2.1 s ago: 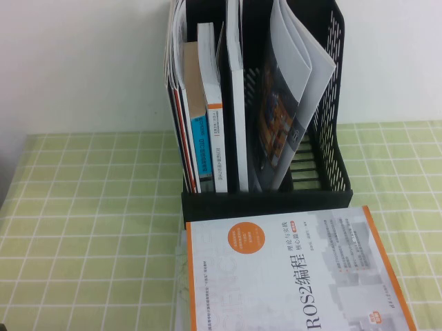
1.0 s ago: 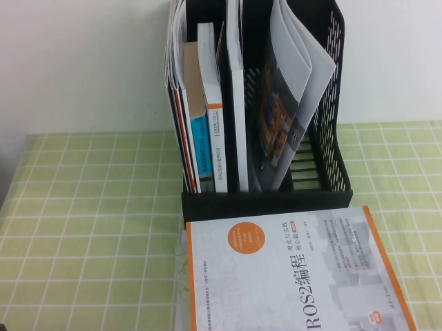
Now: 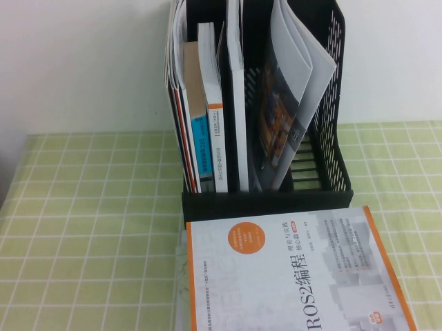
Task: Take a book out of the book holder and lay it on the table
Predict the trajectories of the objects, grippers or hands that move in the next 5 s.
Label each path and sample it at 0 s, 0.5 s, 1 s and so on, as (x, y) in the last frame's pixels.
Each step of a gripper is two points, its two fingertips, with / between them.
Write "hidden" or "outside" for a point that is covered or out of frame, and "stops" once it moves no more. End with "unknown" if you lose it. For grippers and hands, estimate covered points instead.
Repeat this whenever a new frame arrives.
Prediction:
white AgileX brochure: (294, 94) (294, 94) (294, 94) (294, 94) (294, 94) (293, 94) (292, 95) (290, 95) (299, 71) (308, 62) (283, 131)
robot's left gripper: outside outside outside (122, 115)/(122, 115) (258, 19)/(258, 19) (337, 59)/(337, 59) (313, 59)/(313, 59) (302, 59)/(302, 59) (278, 40)/(278, 40) outside (72, 58)/(72, 58)
robot's right gripper: outside outside outside outside (368, 153)/(388, 149) (353, 146)/(381, 141) (317, 96)/(342, 91) (277, 96)/(286, 95) (297, 51)/(297, 51) outside (367, 104)/(367, 103)

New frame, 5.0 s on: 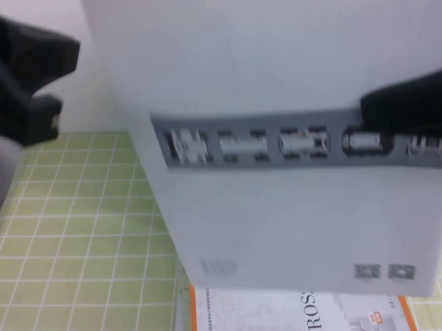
white AgileX brochure: (283, 131) (314, 157) (297, 261) (285, 270) (307, 266) (304, 271) stops
robot's left gripper: (72, 58)/(72, 58) (22, 212)/(22, 212) (15, 197)/(15, 197) (12, 202)/(12, 202) (11, 202)/(11, 202) (12, 199)/(12, 199) (52, 215)/(52, 215) (126, 279)/(126, 279) (129, 271)/(129, 271) (129, 272)/(129, 272) (128, 299)/(128, 299)
robot's right gripper: (367, 104)/(367, 103) (351, 157)/(351, 156) (261, 275)/(261, 274) (265, 319)/(264, 318) (275, 312)/(274, 296) outside/(196, 310) (322, 244)/(322, 243) outside (378, 300)/(378, 300) (400, 316)/(400, 316) (400, 316)/(400, 316)

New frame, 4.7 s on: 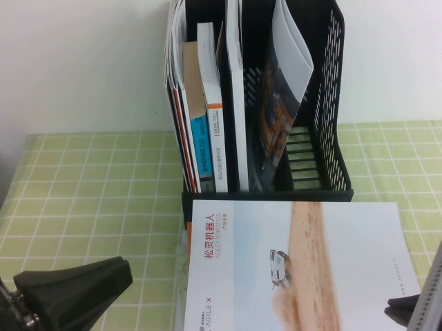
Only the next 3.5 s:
robot's left gripper: (130, 273)/(130, 273) (104, 306)/(104, 306) outside outside stops
robot's right gripper: (400, 316)/(400, 316) (400, 316)/(400, 316) (400, 316)/(400, 316) (401, 316)/(401, 316) (402, 315)/(402, 315) outside outside outside

